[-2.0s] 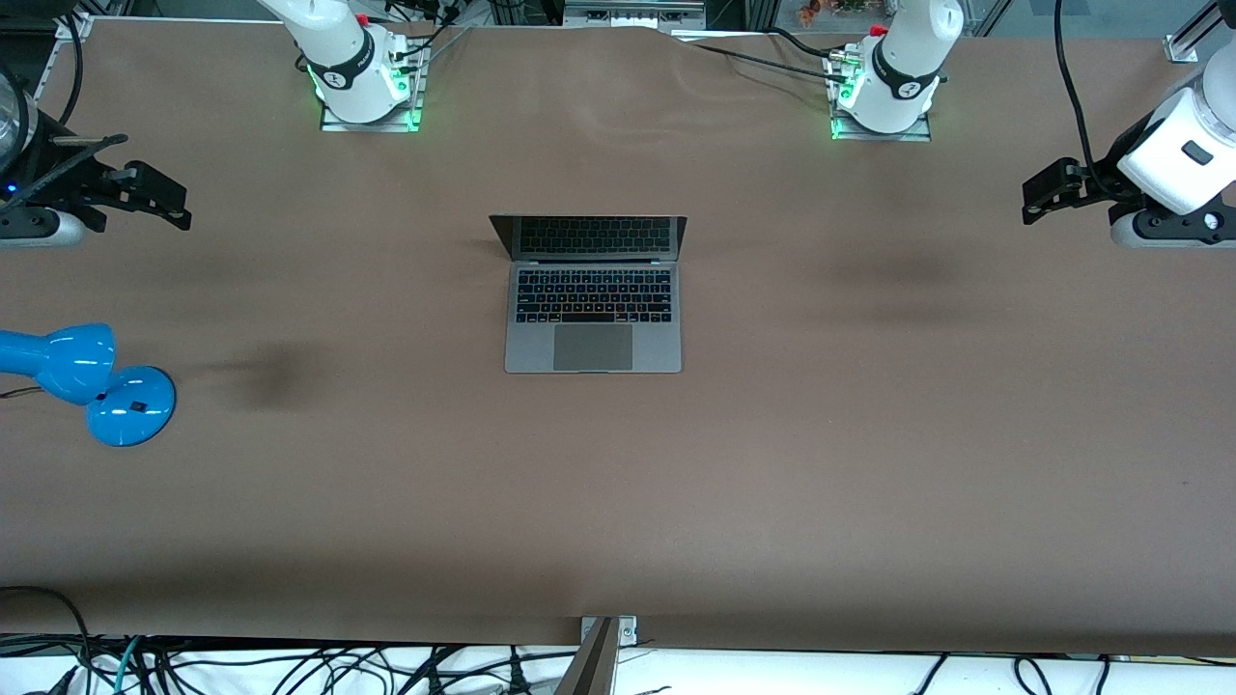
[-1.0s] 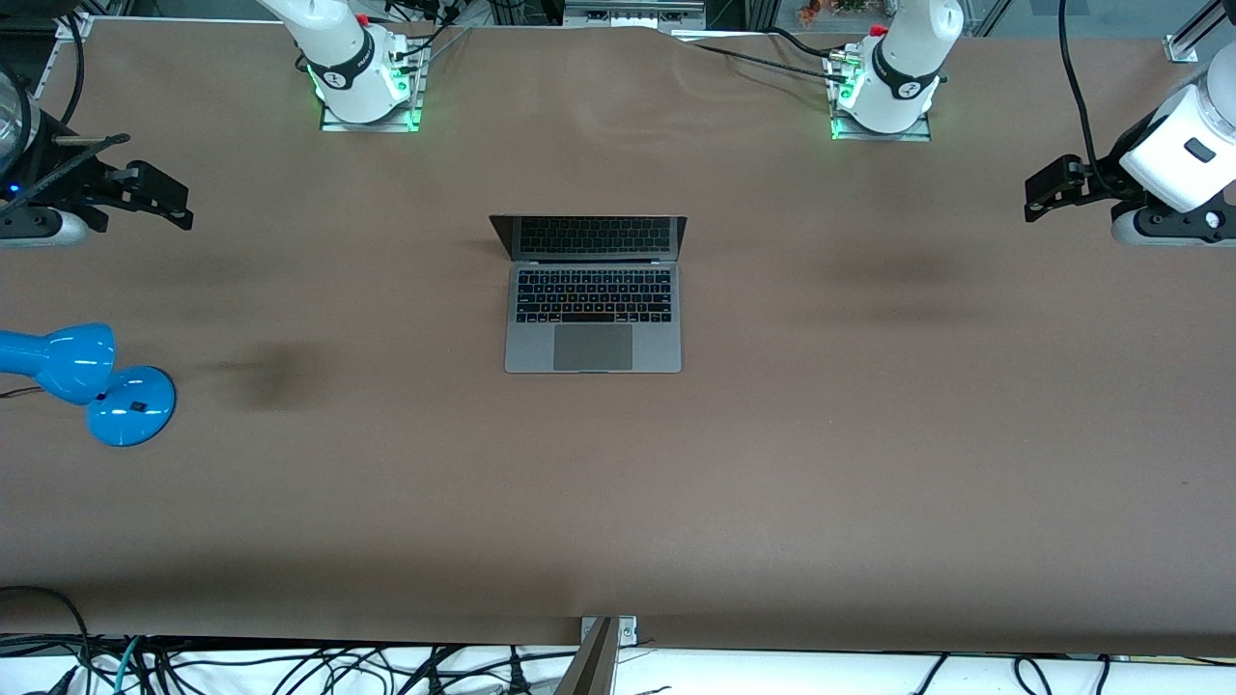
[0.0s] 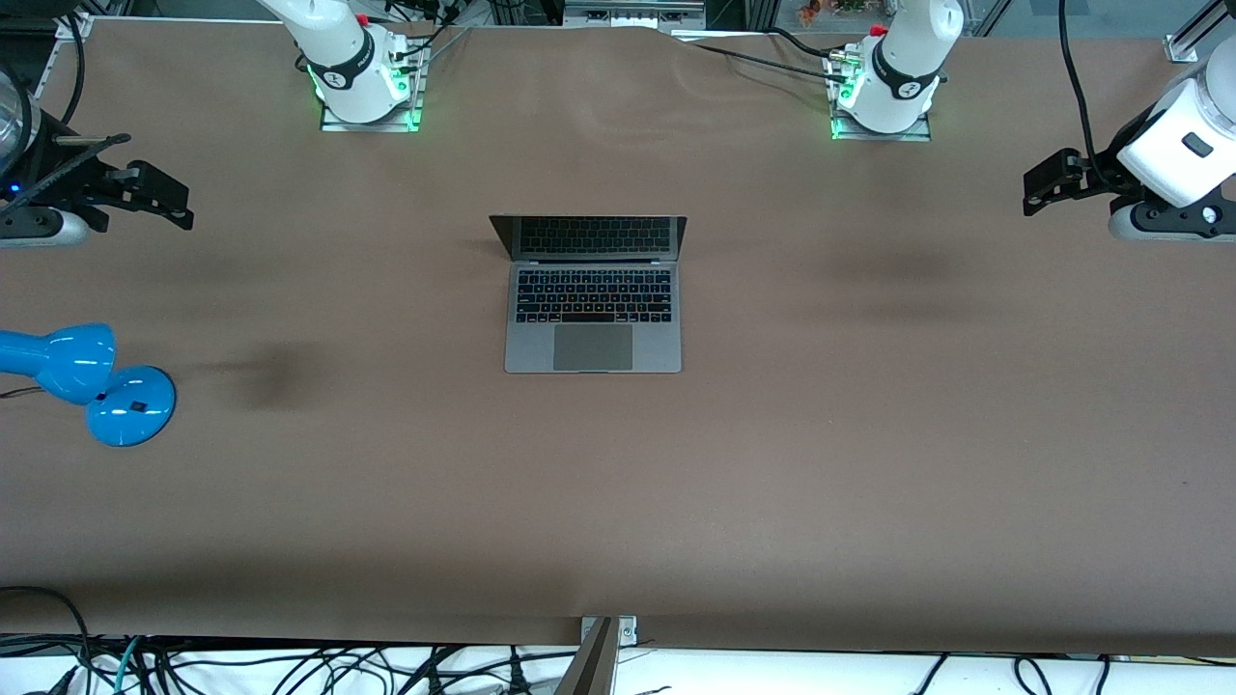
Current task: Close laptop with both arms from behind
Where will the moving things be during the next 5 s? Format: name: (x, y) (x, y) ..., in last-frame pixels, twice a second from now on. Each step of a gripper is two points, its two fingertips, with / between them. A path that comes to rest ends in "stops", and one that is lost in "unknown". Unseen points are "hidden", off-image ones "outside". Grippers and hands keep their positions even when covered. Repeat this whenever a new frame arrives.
robot's left gripper: (1029, 208)/(1110, 209) (1026, 207)/(1107, 209) (1004, 203)/(1083, 208) (955, 197)/(1032, 203) (886, 194)/(959, 196) (794, 176)/(853, 171) (734, 146)/(772, 144) (705, 151)/(706, 151) (662, 161)/(663, 161) (662, 204)/(663, 204) (663, 220)/(664, 220)
robot's right gripper: (108, 224)/(186, 222) (109, 224)/(187, 222) (112, 225)/(190, 222) (140, 235)/(215, 222) (205, 205)/(271, 191) (326, 186)/(393, 186) (397, 135)/(458, 141) (452, 142)/(468, 143) (480, 165)/(480, 165) (508, 187)/(509, 187) (517, 218)/(518, 218)

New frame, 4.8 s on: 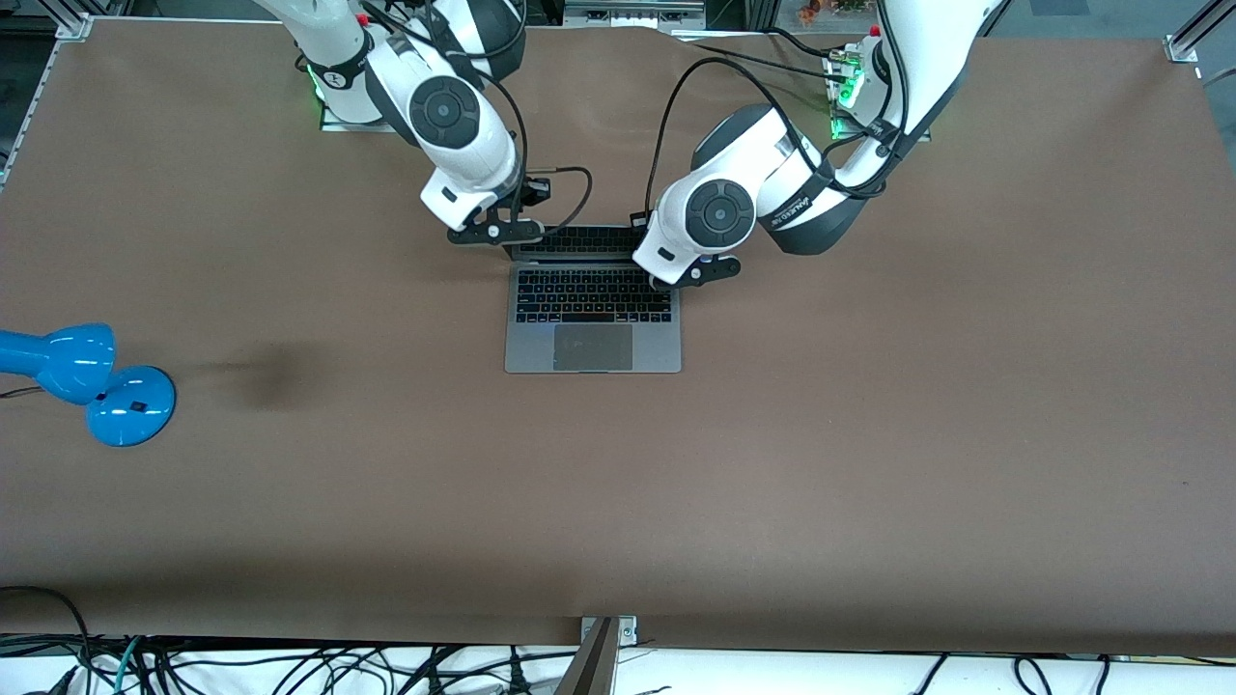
robot's left gripper: (662, 215)/(663, 215) (665, 232)/(665, 232) (668, 250)/(669, 249) (673, 263)/(674, 263) (666, 295)/(667, 295) (662, 321)/(663, 321) (661, 329)/(661, 329) (659, 330)/(663, 329) (647, 345)/(681, 332) (660, 337)/(713, 319) (728, 312)/(791, 299)
robot's right gripper: (517, 208)/(518, 208) (518, 237)/(518, 237) (517, 272)/(518, 272) (517, 304)/(518, 304) (510, 329)/(511, 329) (508, 349)/(509, 349) (509, 363)/(509, 363) (514, 370)/(515, 370) (482, 385)/(510, 385) (356, 369)/(417, 372) (233, 348)/(299, 344)

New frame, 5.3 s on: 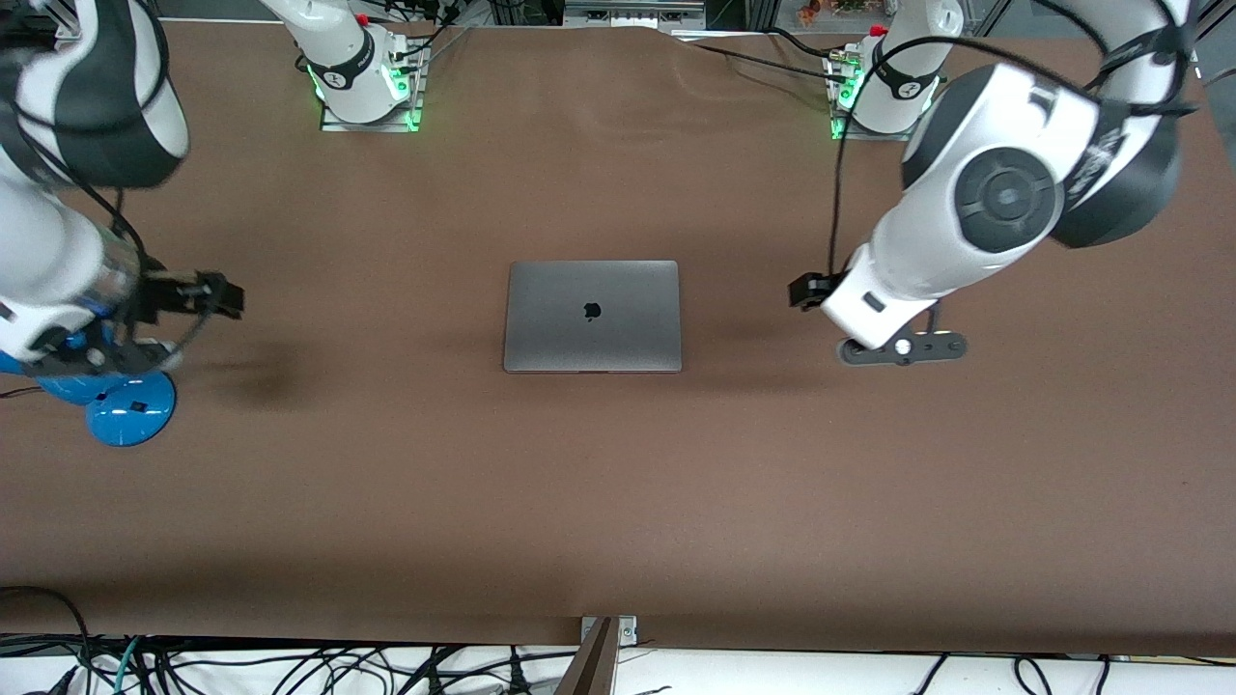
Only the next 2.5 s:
robot's left gripper: (803, 304)/(872, 299) (909, 263)/(989, 267) (956, 197)/(1042, 203) (1012, 202)/(1100, 201) (1005, 211)/(1092, 211) (982, 206)/(1066, 209)
robot's right gripper: (159, 316)/(234, 312) (95, 206)/(176, 207) (96, 207)/(173, 211) (109, 214)/(183, 216) stops

